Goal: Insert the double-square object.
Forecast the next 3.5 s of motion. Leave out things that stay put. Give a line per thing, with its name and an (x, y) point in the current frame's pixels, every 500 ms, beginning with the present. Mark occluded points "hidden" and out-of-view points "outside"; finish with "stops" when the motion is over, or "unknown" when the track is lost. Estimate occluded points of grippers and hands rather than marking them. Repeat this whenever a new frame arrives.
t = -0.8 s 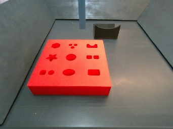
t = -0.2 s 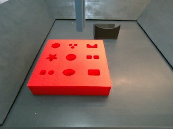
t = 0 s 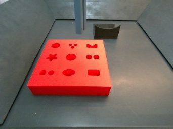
blue double-square peg: (80, 4) (79, 10) (84, 20) (90, 30) (94, 36) (94, 35) stops

